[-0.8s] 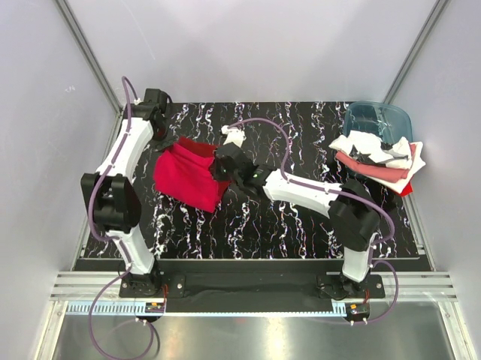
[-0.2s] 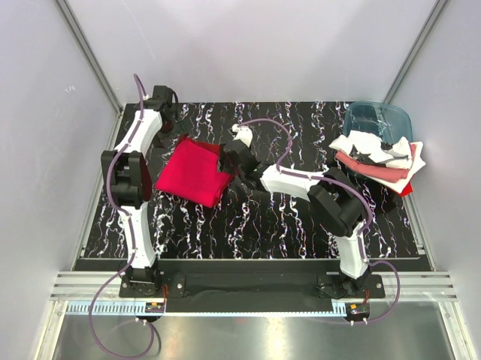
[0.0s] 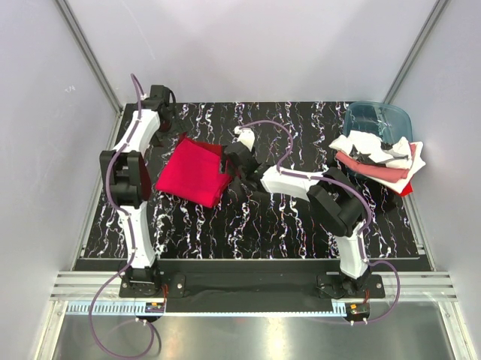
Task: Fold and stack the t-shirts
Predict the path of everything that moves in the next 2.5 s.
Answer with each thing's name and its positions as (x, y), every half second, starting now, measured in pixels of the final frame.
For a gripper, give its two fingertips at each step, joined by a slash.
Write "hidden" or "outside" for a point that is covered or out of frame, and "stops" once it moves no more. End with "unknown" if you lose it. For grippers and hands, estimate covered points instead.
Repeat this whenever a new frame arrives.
robot's left gripper: (164, 146)/(182, 137) (172, 132)/(180, 127) (187, 154)/(192, 151) (172, 140)/(190, 125) (215, 173)/(236, 164) (213, 169)/(234, 167)
robot's right gripper: (223, 164)/(240, 164) (222, 167)/(227, 167) (232, 166)/(236, 166) (236, 163)/(253, 164) (257, 174)/(279, 174) (270, 181)/(292, 183)

